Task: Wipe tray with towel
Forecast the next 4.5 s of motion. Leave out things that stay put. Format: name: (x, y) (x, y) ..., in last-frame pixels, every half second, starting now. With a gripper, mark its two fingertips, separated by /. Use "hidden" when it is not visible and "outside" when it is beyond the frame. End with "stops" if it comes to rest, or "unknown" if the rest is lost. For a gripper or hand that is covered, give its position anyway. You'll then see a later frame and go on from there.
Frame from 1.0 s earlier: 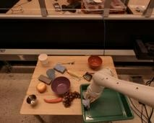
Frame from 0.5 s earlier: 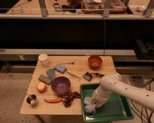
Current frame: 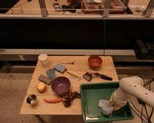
light blue-gray towel: (106, 107) (112, 100) (101, 99) (90, 99) (95, 102) (104, 105) (112, 100) (111, 97) (97, 97) (89, 103)
robot's right gripper: (110, 107)/(109, 106) (117, 99)/(116, 98) (108, 95)/(107, 94) (93, 98)/(92, 97) (93, 102)/(92, 101) (109, 106)/(108, 105) (120, 100)/(119, 100) (118, 97)/(117, 96) (103, 96)/(102, 95) (88, 101)/(87, 101)

